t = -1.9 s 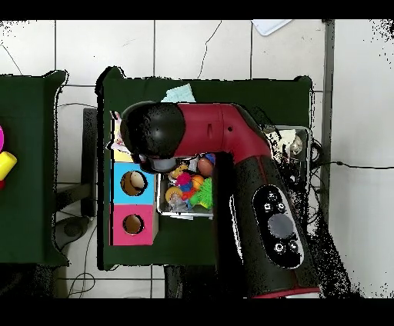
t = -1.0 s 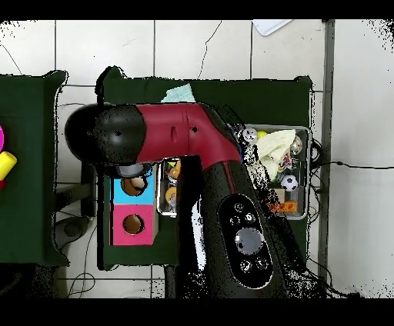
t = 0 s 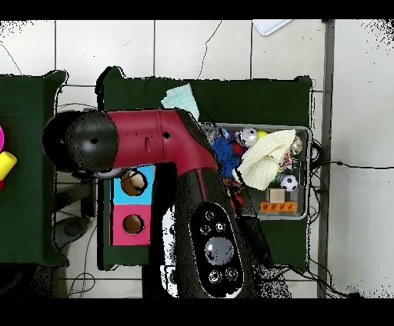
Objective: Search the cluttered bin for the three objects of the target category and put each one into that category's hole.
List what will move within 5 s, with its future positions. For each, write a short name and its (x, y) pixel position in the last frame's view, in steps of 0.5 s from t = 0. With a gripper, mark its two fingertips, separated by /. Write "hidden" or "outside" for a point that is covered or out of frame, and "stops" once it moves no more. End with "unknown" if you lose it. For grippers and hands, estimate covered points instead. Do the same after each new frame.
colorful dotted crumpled paper: hidden (123, 126) (129, 122) (134, 120) (134, 121) (134, 124) (134, 129) (140, 125) (142, 120) stops
gripper: (113, 147)/(113, 147) (117, 141)/(117, 141) (128, 135)/(128, 135) (135, 132)/(135, 132) (132, 133)/(132, 133) (128, 145)/(128, 145) (131, 154)/(131, 154) (137, 143)/(137, 143) (139, 133)/(139, 133) (140, 135)/(140, 135) (139, 136)/(139, 136)

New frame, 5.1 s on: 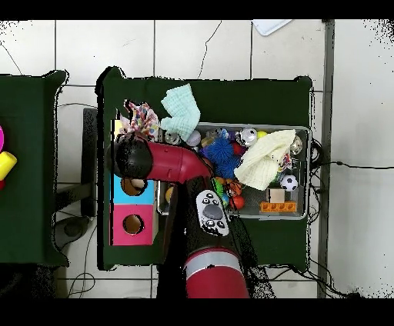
colorful dotted crumpled paper: (139, 121) (135, 130) (134, 137) stops
gripper: (138, 137)/(138, 137) (138, 135)/(138, 135) (139, 133)/(139, 133) (136, 132)/(142, 132) (134, 133)/(143, 132) (135, 133)/(143, 133) (134, 135)/(143, 135) (131, 142)/(142, 142) stops

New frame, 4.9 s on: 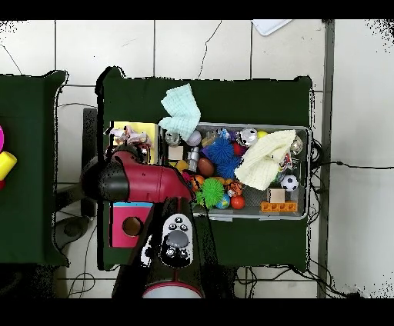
gripper: (131, 144)/(141, 143) (131, 144)/(142, 143) (126, 149)/(140, 148) (122, 147)/(136, 147) (139, 147)/(153, 146) (170, 150)/(184, 149) (192, 154)/(205, 153) (223, 160)/(236, 159) (245, 169)/(257, 167) (248, 171)/(259, 168) (244, 161)/(255, 158)

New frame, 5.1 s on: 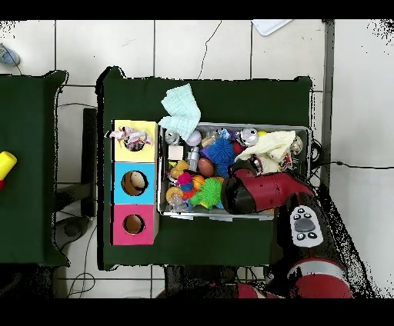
cream cloth: (265, 158) (268, 157) (268, 157) (260, 160) (239, 166) (224, 171) (220, 172) stops
gripper: (243, 159)/(254, 155) (249, 151)/(255, 148) (253, 149)/(253, 149) (243, 162)/(243, 162) (223, 168)/(223, 168) (199, 174)/(204, 174) (191, 174)/(203, 171) (210, 162)/(222, 158) (229, 154)/(242, 151) (240, 162)/(253, 159) (245, 170)/(256, 166)

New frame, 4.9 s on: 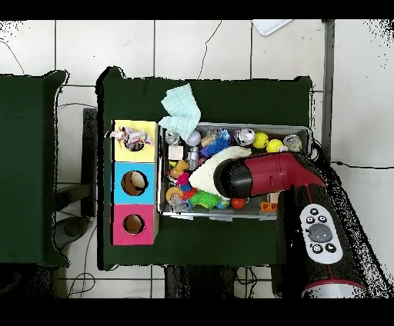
whitish crumpled paper: (281, 161) (281, 161) (281, 161) (281, 160) (282, 160) (282, 160) (282, 160) (281, 160) (277, 159) (256, 146) (247, 139)
gripper: (244, 169)/(256, 165) (250, 174)/(262, 170) (270, 175)/(281, 171) (285, 164)/(296, 160) (280, 154)/(291, 149) (283, 158)/(295, 154) (281, 163)/(293, 161) (277, 168)/(285, 167) (277, 162)/(277, 162) (256, 155)/(256, 155) (248, 147)/(248, 147)

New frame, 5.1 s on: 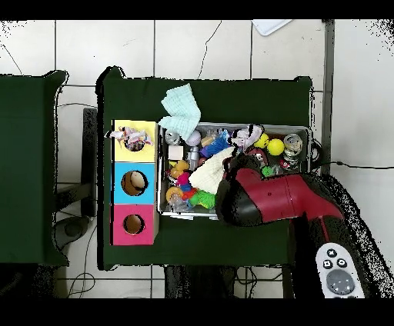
whitish crumpled paper: (246, 138) (231, 128) (182, 124) (150, 125) (142, 124) (143, 121) (138, 112) (123, 108) (123, 111) (129, 111) (138, 114)
gripper: (247, 145)/(247, 145) (234, 134)/(234, 134) (188, 131)/(188, 131) (151, 133)/(151, 133) (145, 133)/(145, 133) (146, 129)/(146, 129) (141, 122)/(141, 122) (126, 119)/(126, 119) (123, 124)/(123, 124) (130, 121)/(130, 121) (140, 123)/(140, 123)

